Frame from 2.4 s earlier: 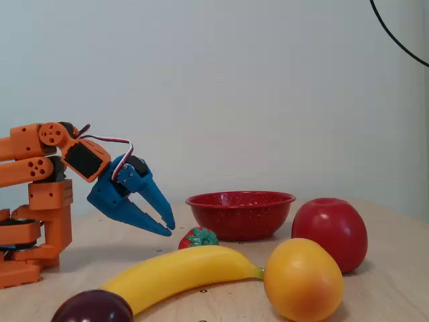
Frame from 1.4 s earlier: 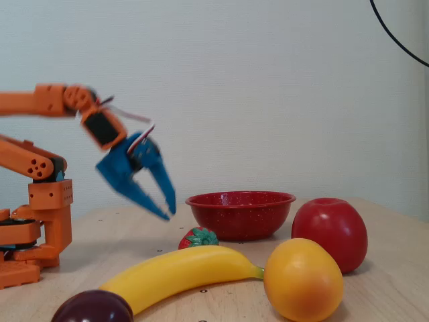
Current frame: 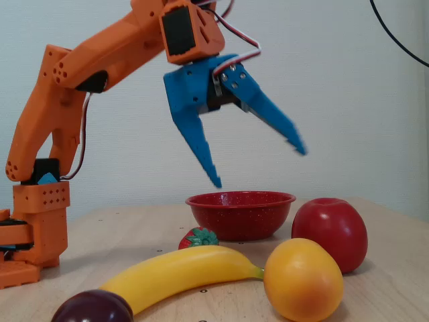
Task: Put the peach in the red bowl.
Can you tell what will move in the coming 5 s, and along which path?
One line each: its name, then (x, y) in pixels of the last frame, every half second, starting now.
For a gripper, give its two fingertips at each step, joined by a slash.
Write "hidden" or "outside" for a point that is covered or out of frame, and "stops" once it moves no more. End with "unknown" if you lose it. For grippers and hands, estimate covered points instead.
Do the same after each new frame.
yellow-orange peach: (303, 280) (303, 280) (303, 280) (303, 280) (303, 280) (303, 280) (303, 280) (303, 280) (303, 280) (304, 280) (293, 279)
blue robot gripper: (220, 187)/(304, 154) (225, 235)/(329, 184) (230, 283)/(354, 213) (239, 315)/(370, 234) (253, 318)/(380, 233) (260, 317)/(385, 235) (260, 317)/(388, 239) (262, 317)/(388, 246) (265, 317)/(373, 274) (270, 316)/(364, 283) (258, 311)/(348, 287)

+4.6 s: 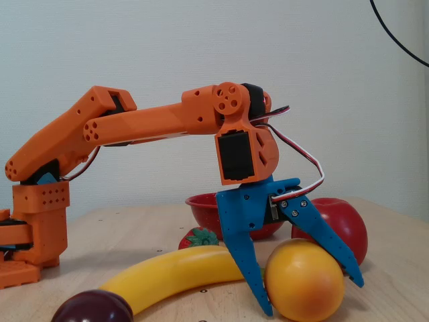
yellow-orange peach: (304, 280) (289, 279) (275, 265) (270, 90) (220, 69) (209, 115) (225, 164) (243, 190) (260, 210) stops
blue robot gripper: (271, 315)/(361, 286) (253, 309)/(343, 287) (238, 292)/(326, 275) (247, 128)/(320, 76) (209, 99)/(254, 55) (199, 141)/(236, 105) (213, 185)/(249, 161) (220, 194)/(255, 175) (225, 195)/(258, 180) (223, 164)/(228, 159) (185, 172)/(190, 166)

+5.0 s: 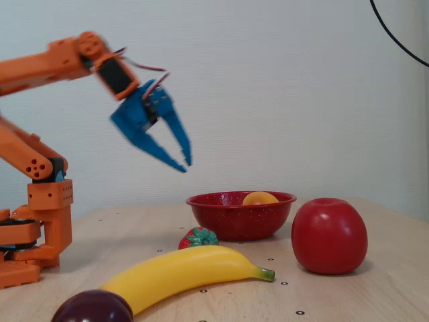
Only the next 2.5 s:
blue robot gripper: (185, 171)/(190, 165) (189, 183)/(192, 176) (193, 195)/(195, 188) (190, 208)/(191, 200) (181, 220)/(183, 213) (172, 233)/(175, 226)

